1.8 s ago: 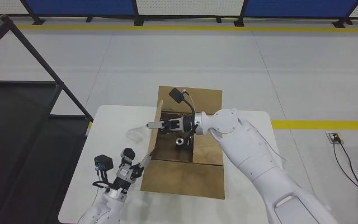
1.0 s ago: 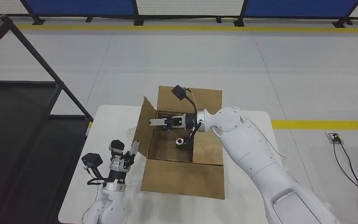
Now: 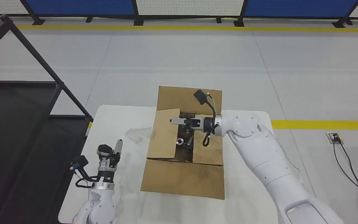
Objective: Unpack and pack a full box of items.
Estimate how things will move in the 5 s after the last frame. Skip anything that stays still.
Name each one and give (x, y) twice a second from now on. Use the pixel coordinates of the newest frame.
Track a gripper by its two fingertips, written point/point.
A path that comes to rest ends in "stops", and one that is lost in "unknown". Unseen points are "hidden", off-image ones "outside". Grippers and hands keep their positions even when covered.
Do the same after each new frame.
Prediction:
clear tape strip: (138, 134) (138, 134) (138, 134) (139, 132) (139, 130) (134, 131) (126, 132) (116, 136) (105, 133) (89, 141) (73, 150)
robot's left gripper: (103, 146)/(121, 141) (107, 149)/(125, 137) (118, 145)/(138, 133) (119, 141)/(141, 131) (109, 136)/(130, 122) (101, 136)/(122, 121) (92, 142)/(112, 124) (93, 142)/(112, 124) (85, 141)/(97, 124) (75, 148)/(79, 134) (58, 156)/(54, 147)
robot's right gripper: (171, 120)/(181, 125) (164, 126)/(179, 132) (163, 125)/(178, 130) (164, 125)/(178, 131) (165, 126)/(179, 131) (164, 126)/(178, 131) (165, 126)/(179, 131) (165, 126)/(179, 131) (161, 125)/(173, 130) (128, 127)/(149, 128) (113, 137)/(142, 133)

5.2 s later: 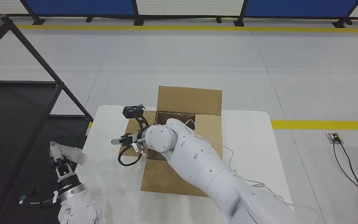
cardboard box: (180, 141) (184, 140) (187, 140) stops
clear tape strip: (67, 153) (70, 152) (73, 149) (79, 144) (83, 139) (87, 135) stops
robot's left gripper: (57, 155)/(52, 147) (58, 154)/(53, 146) (64, 151)/(61, 143) (67, 143)/(64, 136) (71, 137)/(71, 129) (76, 135)/(77, 127) (78, 134)/(80, 126) (78, 133)/(80, 125) (78, 133)/(79, 125) (78, 133)/(78, 126) (77, 135)/(76, 128)
robot's right gripper: (111, 142)/(141, 136) (117, 151)/(148, 142) (109, 143)/(139, 133) (114, 118)/(145, 111) (143, 130)/(173, 122) (153, 134)/(182, 126) (176, 137)/(207, 125) (189, 149)/(215, 134) (194, 148)/(220, 134) (198, 145)/(226, 134) (197, 150)/(222, 136)

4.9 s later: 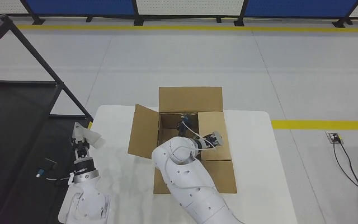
cardboard box: (187, 140) (187, 139) (186, 138) (181, 136) (179, 135) (188, 135) (190, 135) (190, 135) (190, 135) (189, 135) (186, 133)
clear tape strip: (89, 135) (89, 134) (89, 133) (90, 131) (92, 129) (95, 127) (97, 126) (99, 126) (99, 127) (99, 128) (95, 131)
long metal cylinder: (195, 142) hidden hidden hidden (190, 137) (197, 138) (201, 140) (196, 137) (194, 137) (193, 136) (191, 135)
robot's left gripper: (77, 135)/(77, 128) (77, 135)/(76, 128) (78, 134)/(78, 127) (78, 131)/(78, 123) (80, 129)/(80, 122) (84, 127)/(84, 120) (85, 126)/(87, 119) (88, 125)/(91, 118) (87, 127)/(91, 119) (88, 127)/(93, 120) (85, 129)/(89, 122)
robot's right gripper: (196, 150)/(222, 136) (203, 147)/(216, 140) (208, 138)/(208, 138) (208, 134)/(208, 134) (217, 132)/(217, 132) (221, 138)/(235, 138) (227, 135)/(245, 137) (233, 146)/(259, 151) (227, 150)/(261, 158) (225, 153)/(258, 162) (221, 128)/(256, 141)

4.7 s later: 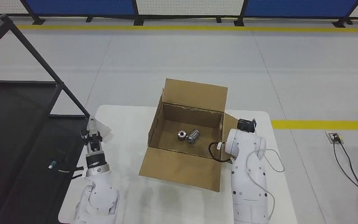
clear tape strip: (100, 128) (91, 132) (92, 133) (92, 133) (93, 133) (93, 134) (91, 136) (85, 139) (77, 143) (71, 147) (74, 145)
robot's left gripper: (87, 128)/(92, 121) (79, 132)/(81, 125) (72, 137)/(72, 130) (76, 135)/(77, 128) (81, 133)/(84, 126) (81, 134)/(85, 127) (79, 135)/(82, 128) (78, 135)/(80, 128) (65, 143)/(64, 136) (57, 149)/(53, 142) (63, 145)/(60, 138)
robot's right gripper: (227, 148)/(260, 159) (199, 119)/(235, 126) (176, 112)/(215, 114) (208, 124)/(241, 135) (218, 132)/(244, 147) (219, 125)/(246, 139) (203, 126)/(237, 127) (170, 124)/(203, 119) (132, 128)/(164, 113) (139, 137)/(168, 122) (139, 145)/(167, 129)

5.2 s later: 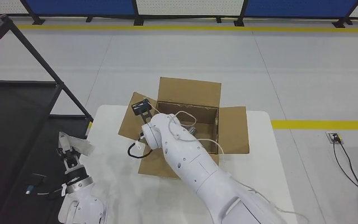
cardboard box: (184, 130) (184, 130) (183, 130) (181, 134) (180, 136) (180, 136) (180, 136) (178, 138) (178, 143) stops
clear tape strip: (77, 144) (79, 143) (83, 141) (83, 141) (84, 140) (86, 139) (88, 138) (90, 136) (91, 134) (91, 136) (92, 137)
robot's left gripper: (64, 145)/(62, 138) (66, 144)/(65, 137) (70, 141)/(70, 133) (71, 140)/(72, 132) (68, 142)/(67, 134) (70, 141)/(68, 134) (75, 140)/(77, 132) (78, 137)/(81, 129) (79, 135)/(82, 127) (78, 138)/(81, 129) (80, 139)/(83, 131)
robot's right gripper: (138, 137)/(168, 123) (155, 136)/(183, 124) (159, 151)/(183, 133) (149, 158)/(172, 136) (145, 147)/(171, 129) (163, 144)/(188, 127) (163, 147)/(187, 131) (158, 162)/(177, 138) (156, 162)/(176, 138) (160, 158)/(178, 135) (158, 155)/(179, 135)

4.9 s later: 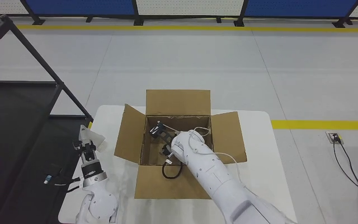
clear tape strip: (92, 137) (92, 137) (92, 137) (91, 138) (91, 139) (92, 137) (94, 135) (94, 133) (96, 132) (101, 130) (105, 130)
short metal cylinder: hidden hidden hidden (168, 147) (166, 144) (164, 137) (163, 136) (166, 141) (185, 143) (234, 145) (263, 149)
robot's left gripper: (80, 139)/(83, 131) (80, 139)/(84, 131) (80, 139)/(84, 130) (78, 140)/(81, 131) (78, 141)/(81, 132) (80, 139)/(83, 131) (81, 136)/(85, 128) (81, 134)/(85, 126) (83, 134)/(86, 126) (89, 131)/(94, 122) (92, 132)/(99, 123)
robot's right gripper: (159, 155)/(179, 135) (161, 155)/(177, 139) (163, 153)/(172, 143) (164, 154)/(174, 145) (164, 148)/(169, 144) (161, 140)/(167, 136) (160, 140)/(166, 135) (164, 141)/(170, 136) (166, 135)/(173, 130) (239, 135)/(249, 134) (261, 147)/(269, 148)

